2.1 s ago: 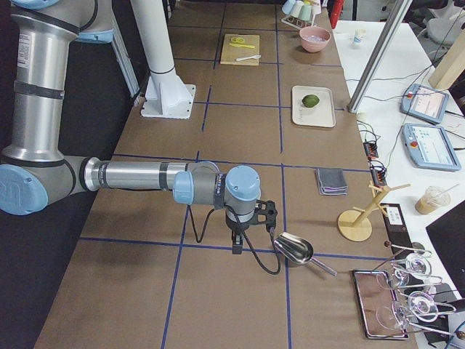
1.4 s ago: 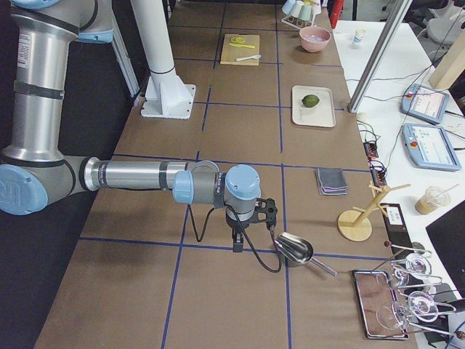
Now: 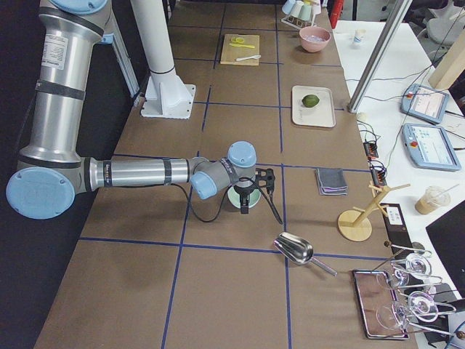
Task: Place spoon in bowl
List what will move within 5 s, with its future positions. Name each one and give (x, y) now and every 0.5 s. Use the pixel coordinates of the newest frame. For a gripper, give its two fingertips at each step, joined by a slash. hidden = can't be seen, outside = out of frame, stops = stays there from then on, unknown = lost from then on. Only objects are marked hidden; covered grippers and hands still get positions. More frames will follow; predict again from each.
light green bowl: (243, 196) (243, 196) (243, 196) (243, 196) (246, 177) (251, 149) (255, 121) (255, 101) (252, 94) (251, 97) (250, 99)
robot's right gripper: (246, 191)/(246, 211) (243, 199)/(243, 219) (243, 201)/(244, 219) (245, 202)/(246, 214) (245, 200)/(246, 201) (252, 168)/(251, 169) (257, 132)/(257, 133) (254, 106)/(254, 106) (249, 102)/(249, 103) (247, 106)/(247, 107) (250, 102)/(247, 110)

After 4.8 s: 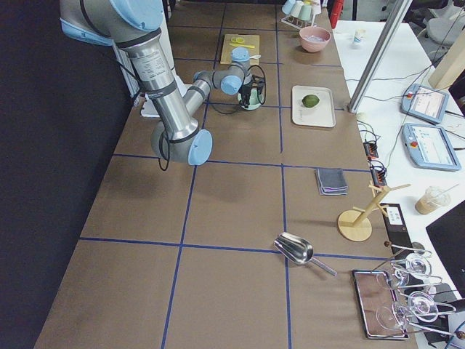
robot's left gripper: (256, 3)/(253, 8) (257, 6)/(254, 11) (266, 6)/(262, 11) (269, 6)/(265, 11) (268, 10)/(264, 15) (260, 17)/(260, 23) (252, 31)/(253, 38) (243, 48)/(245, 55) (244, 56)/(246, 63) (245, 59)/(247, 66) (245, 60)/(247, 66)
robot's right gripper: (247, 106)/(247, 108) (256, 97)/(252, 109) (267, 113)/(266, 127) (274, 150)/(278, 167) (266, 194)/(273, 216) (251, 208)/(258, 231) stops

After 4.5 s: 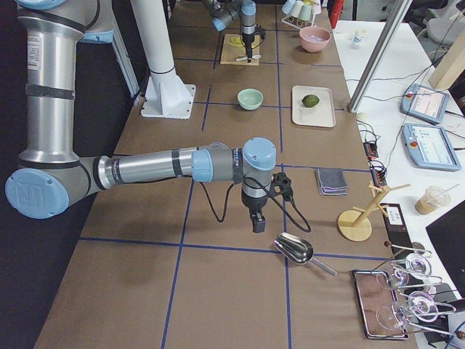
white spoon: (249, 57) (249, 57) (249, 57) (249, 57) (251, 57) (252, 56) (251, 59) (247, 68) (247, 73) (247, 78) (248, 89)
robot's left gripper: (245, 59)/(247, 66) (245, 60)/(247, 66) (245, 61)/(246, 65) (245, 62)/(246, 64) (246, 62)/(246, 64) (247, 61)/(247, 62) (252, 63)/(251, 64) (246, 72)/(244, 73) (243, 78)/(241, 79) (247, 86)/(244, 87) (246, 93)/(244, 94)

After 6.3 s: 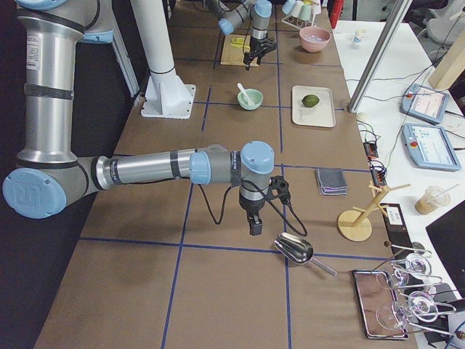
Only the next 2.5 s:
robot's left gripper: (256, 69)/(246, 74) (272, 43)/(266, 50) (274, 15)/(270, 22) (261, 2)/(260, 8) stops

